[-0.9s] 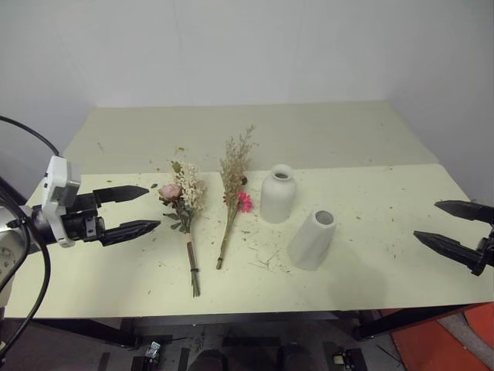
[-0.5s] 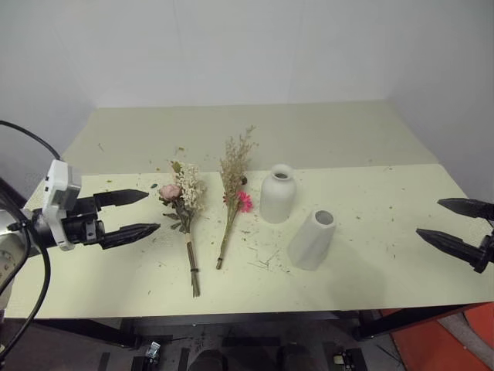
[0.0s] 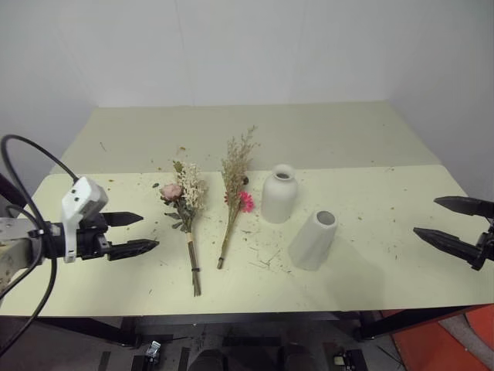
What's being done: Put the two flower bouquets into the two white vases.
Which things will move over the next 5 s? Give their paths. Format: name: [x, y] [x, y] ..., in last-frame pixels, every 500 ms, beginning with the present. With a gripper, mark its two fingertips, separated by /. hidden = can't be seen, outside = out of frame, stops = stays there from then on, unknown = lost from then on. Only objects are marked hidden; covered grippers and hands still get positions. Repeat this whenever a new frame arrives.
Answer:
pale pink rose and cream flower bouquet: [185, 211] [185, 211] [186, 209] [168, 177] [217, 131] [266, 85] [308, 51] [314, 69] [311, 100] [296, 118] [292, 120]
left gripper: [144, 218]/[160, 243] [175, 233]/[196, 249] [186, 231]/[194, 236] [161, 200]/[165, 203] [214, 157]/[219, 160] [267, 114]/[273, 116] [312, 84]/[319, 87] [309, 113]/[316, 116] [304, 126]/[314, 136] [267, 139]/[291, 153] [236, 199]/[254, 213]
right gripper: [434, 200]/[413, 230] [426, 185]/[408, 218] [419, 188]/[401, 221] [418, 189]/[400, 223] [412, 190]/[393, 223] [407, 191]/[387, 223] [404, 192]/[382, 223] [408, 194]/[385, 224] [410, 193]/[386, 223] [411, 190]/[387, 220] [401, 186]/[381, 217]

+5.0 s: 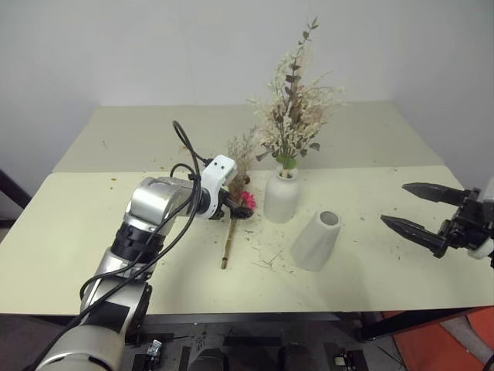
magenta daisy and dried grass bouquet: [237, 191] [235, 194] [230, 144] [224, 94] [262, 62] [359, 77] [384, 91] [383, 115] [371, 142] [367, 159] [369, 165]
left gripper: [236, 199]/[254, 213] [231, 219]/[236, 222] [233, 174]/[238, 177] [234, 130]/[240, 133] [273, 102]/[279, 105] [359, 126]/[364, 130] [381, 142]/[386, 146] [374, 164]/[381, 172] [360, 179]/[370, 194] [310, 184]/[322, 206] [254, 182]/[267, 208]
right gripper: [401, 186]/[381, 217] [400, 186]/[381, 220] [403, 192]/[387, 224] [406, 197]/[394, 229] [415, 200]/[402, 232] [424, 206]/[408, 237] [430, 210]/[412, 241] [432, 210]/[413, 241] [432, 207]/[412, 239] [427, 205]/[408, 236] [420, 202]/[402, 233]

